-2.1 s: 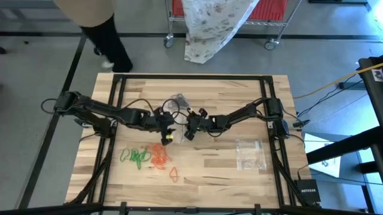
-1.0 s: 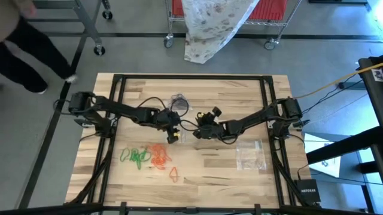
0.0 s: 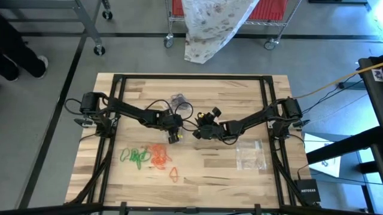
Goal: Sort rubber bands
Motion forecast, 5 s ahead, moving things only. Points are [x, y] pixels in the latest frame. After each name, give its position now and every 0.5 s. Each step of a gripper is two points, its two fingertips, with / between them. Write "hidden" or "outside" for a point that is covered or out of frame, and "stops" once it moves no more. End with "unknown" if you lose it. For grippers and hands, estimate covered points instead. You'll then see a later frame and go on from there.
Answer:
clear plastic zip bag: [176, 130] [169, 128] [164, 130] [163, 133] [165, 130] [163, 130] [164, 131] [166, 128] stops
robot's left gripper: [178, 127]/[179, 129] [182, 129]/[182, 129] [172, 130]/[172, 130] [172, 132]/[172, 132] [173, 129]/[173, 129] [171, 128]/[171, 128] [174, 129]/[174, 129] [174, 126]/[174, 126] stops
robot's right gripper: [196, 117]/[200, 113] [193, 124]/[196, 119] [188, 141]/[189, 134] [174, 143]/[177, 129] [171, 139]/[173, 129] [171, 138]/[173, 132] [171, 136]/[172, 132] [170, 142]/[170, 142] [172, 145]/[172, 145] [180, 137]/[181, 131] [173, 133]/[176, 123]

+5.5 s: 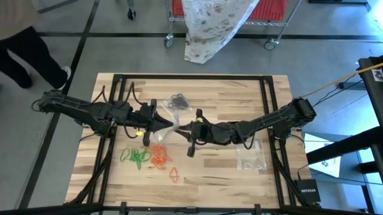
clear plastic zip bag: [165, 125] [166, 135] [167, 145] [168, 153] [168, 151] [169, 149] [169, 145] [170, 142] [174, 135] [173, 133] [171, 127]
robot's left gripper: [173, 125]/[173, 125] [175, 113]/[175, 113] [168, 121]/[168, 121] [165, 138]/[162, 145] [172, 142]/[169, 149] [176, 143]/[173, 150] [178, 139]/[177, 142] [181, 130]/[181, 130] [181, 117]/[181, 117] [177, 130]/[177, 130] [176, 126]/[176, 126]
robot's right gripper: [173, 130]/[174, 128] [173, 148]/[173, 148] [179, 153]/[179, 153] [179, 147]/[179, 147] [179, 147]/[179, 147] [179, 145]/[179, 145] [178, 144]/[178, 144] [172, 152]/[172, 152] [181, 177]/[181, 177] [187, 157]/[187, 157] [188, 142]/[188, 142]

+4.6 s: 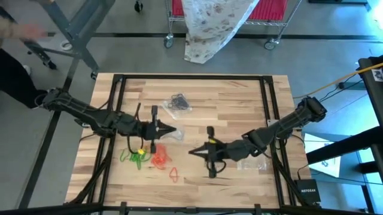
clear plastic zip bag: [171, 133] [171, 125] [171, 128] [172, 131] [172, 130] [172, 128] [172, 128] [172, 127] stops
robot's left gripper: [176, 129]/[176, 129] [176, 126]/[176, 126] [176, 126]/[176, 126] [176, 126]/[176, 126] [177, 122]/[177, 122] stops
robot's right gripper: [189, 153]/[189, 153] [188, 142]/[188, 140] [189, 144]/[191, 136] [185, 138]/[187, 131] [184, 144]/[186, 137] [181, 139]/[183, 133] [182, 142]/[184, 135] [181, 135]/[183, 128] [182, 132]/[183, 127] [182, 129]/[182, 128] [182, 134]/[184, 127]

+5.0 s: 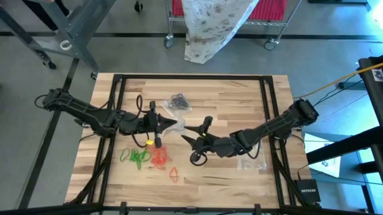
clear plastic zip bag: [173, 125] [172, 124] [172, 127] [173, 136] [173, 144] [173, 150] [172, 149] [172, 147] [177, 131] [177, 123] [177, 119]
robot's left gripper: [177, 122]/[177, 122] [177, 121]/[177, 121] [178, 113]/[178, 113] [179, 118]/[179, 118] [173, 135]/[171, 141] [176, 146]/[173, 152] [179, 149]/[176, 156] [180, 147]/[178, 153] [184, 134]/[184, 134] [183, 132]/[183, 132] [183, 119]/[183, 119]
robot's right gripper: [182, 134]/[184, 127] [182, 129]/[182, 127] [181, 140]/[181, 140] [183, 149]/[183, 149] [185, 150]/[185, 150] [184, 153]/[184, 153] [184, 152]/[184, 152] [182, 151]/[182, 151] [182, 160]/[182, 160] [187, 157]/[187, 157] [189, 131]/[192, 126]

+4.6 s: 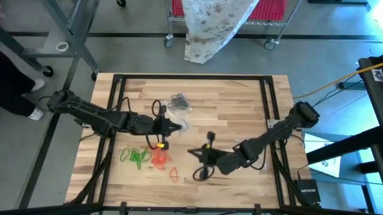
clear plastic zip bag: [177, 122] [177, 119] [178, 115] [178, 115] [178, 115] [178, 114] [178, 113] [178, 113] [178, 117] [177, 122] [176, 124]
robot's left gripper: [183, 128]/[183, 128] [183, 118]/[183, 118] [183, 118]/[183, 118] [183, 120]/[183, 120] [183, 119]/[183, 119] [183, 119]/[183, 119] [184, 119]/[184, 119] [184, 119]/[184, 119] [184, 121]/[184, 121] [181, 129]/[181, 129] [182, 129]/[182, 129]
robot's right gripper: [188, 151]/[188, 151] [187, 129]/[191, 123] [186, 121]/[190, 116] [191, 111]/[194, 108] [185, 122]/[188, 118] [186, 122]/[188, 118] [186, 118]/[187, 114] [186, 113]/[188, 110] [184, 112]/[184, 112] [188, 119]/[188, 119] [189, 131]/[191, 127]

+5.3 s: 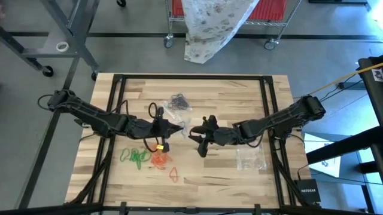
clear plastic zip bag: [177, 125] [178, 125] [179, 124] [179, 124] [179, 124] [179, 124] [179, 124] [179, 128] [179, 134] [179, 139] [173, 158]
robot's left gripper: [183, 128]/[183, 128] [183, 127]/[183, 127] [183, 127]/[183, 127] [183, 127]/[183, 127] [183, 127]/[183, 127] [183, 127]/[183, 127] [183, 127]/[183, 127] [183, 127]/[183, 127] [183, 127]/[183, 127] [183, 137]/[183, 137] [174, 159]/[174, 159]
robot's right gripper: [189, 135]/[191, 131] [187, 136]/[189, 131] [188, 132]/[190, 127] [188, 129]/[191, 125] [189, 131]/[192, 126] [188, 133]/[190, 129] [188, 132]/[190, 128] [184, 132]/[186, 127] [184, 138]/[185, 133] [193, 135]/[194, 129] [192, 153]/[192, 146]

